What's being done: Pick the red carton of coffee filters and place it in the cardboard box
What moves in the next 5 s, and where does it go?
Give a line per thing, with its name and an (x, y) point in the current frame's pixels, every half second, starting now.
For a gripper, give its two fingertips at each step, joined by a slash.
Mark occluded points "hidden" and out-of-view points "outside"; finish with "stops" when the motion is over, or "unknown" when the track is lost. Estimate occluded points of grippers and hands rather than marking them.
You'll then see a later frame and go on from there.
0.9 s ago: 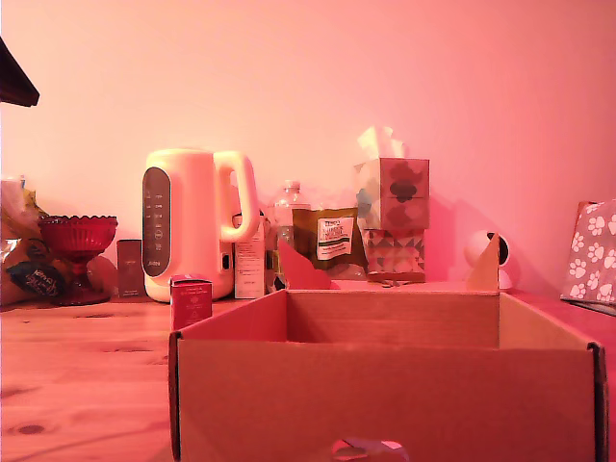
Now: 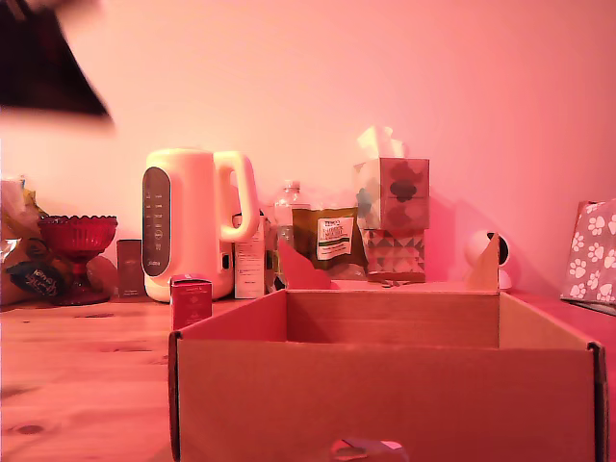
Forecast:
red AeroPress coffee filter carton: (191, 307) (191, 307) (191, 307) (189, 298) (182, 255) (175, 213) (186, 194) (264, 181) (355, 196) (359, 303) (348, 337)
black robot gripper: (111, 119)/(104, 119) (155, 179)/(126, 181) (199, 240)/(147, 242) (230, 281)/(164, 283) (212, 246)/(161, 245) (195, 211)/(159, 207) (197, 195)/(170, 193) (273, 177)/(242, 182) (366, 192)/(324, 196) (384, 236)/(334, 239) (362, 207)/(335, 210)

